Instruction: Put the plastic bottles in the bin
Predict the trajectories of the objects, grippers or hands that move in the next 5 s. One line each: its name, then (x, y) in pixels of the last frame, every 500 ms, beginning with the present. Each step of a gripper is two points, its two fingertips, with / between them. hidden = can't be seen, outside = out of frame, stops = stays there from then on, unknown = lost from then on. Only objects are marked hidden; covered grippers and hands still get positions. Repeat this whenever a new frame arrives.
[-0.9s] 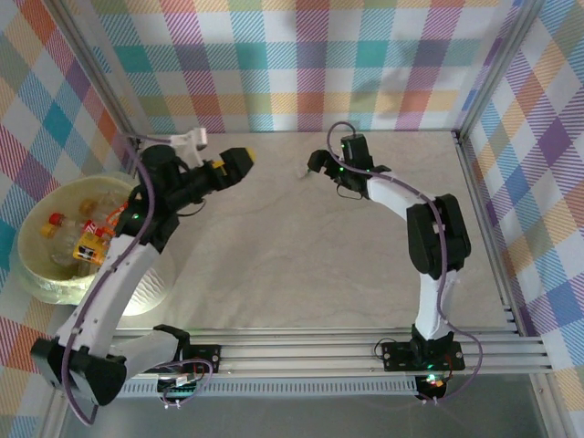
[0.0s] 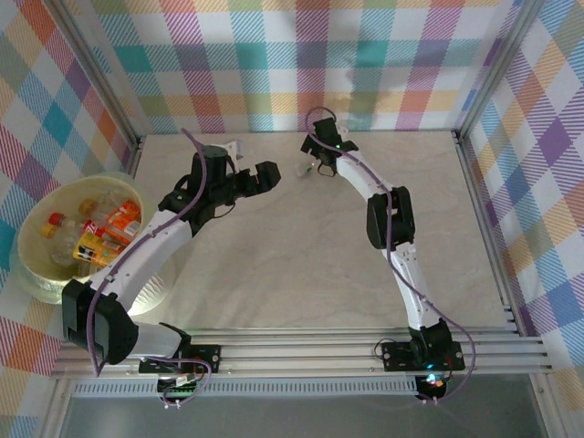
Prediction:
clear plastic bottle with green band: (319, 161) (323, 163) (327, 164) (329, 186) (314, 206) (305, 210) (293, 211) (269, 212) (218, 211) hidden hidden
robot's left gripper: (249, 179)/(277, 171) (245, 182)/(273, 175) (245, 185)/(273, 178) (257, 194)/(281, 183) (276, 200)/(297, 185) (283, 206)/(302, 195) (282, 200)/(295, 192) (263, 198)/(278, 189) (207, 193)/(225, 184) (118, 177)/(143, 166) (2, 192)/(33, 174)
robot's right gripper: (311, 145)/(335, 157) (314, 160)/(337, 168) (317, 164)/(332, 168) (314, 188)/(329, 189) (296, 210)/(307, 206) (286, 219)/(294, 212) (282, 220)/(290, 211) (280, 222)/(295, 208) (290, 206)/(309, 184) (300, 194)/(326, 176) (298, 189)/(325, 174)

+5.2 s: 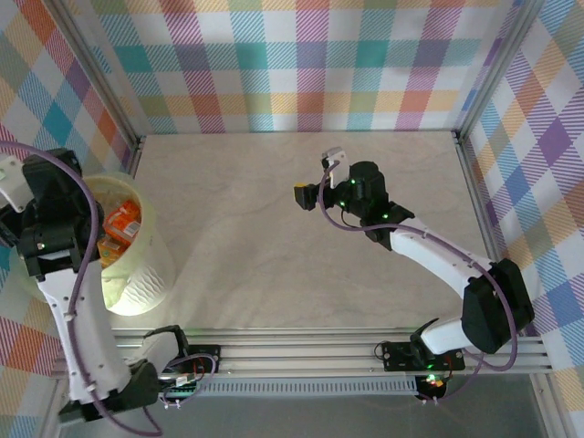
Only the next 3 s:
robot's left gripper: outside/(16, 201) (23, 245)/(43, 224) (13, 248)/(45, 212) (70, 208)/(98, 174) (157, 168)/(181, 151) (202, 195)/(237, 194) (190, 216)/(222, 217)
robot's right gripper: (296, 185)/(323, 171) (297, 188)/(324, 175) (296, 188)/(323, 177) (312, 176)/(343, 172) (375, 172)/(408, 179) (398, 207)/(428, 214) (386, 216)/(416, 217)

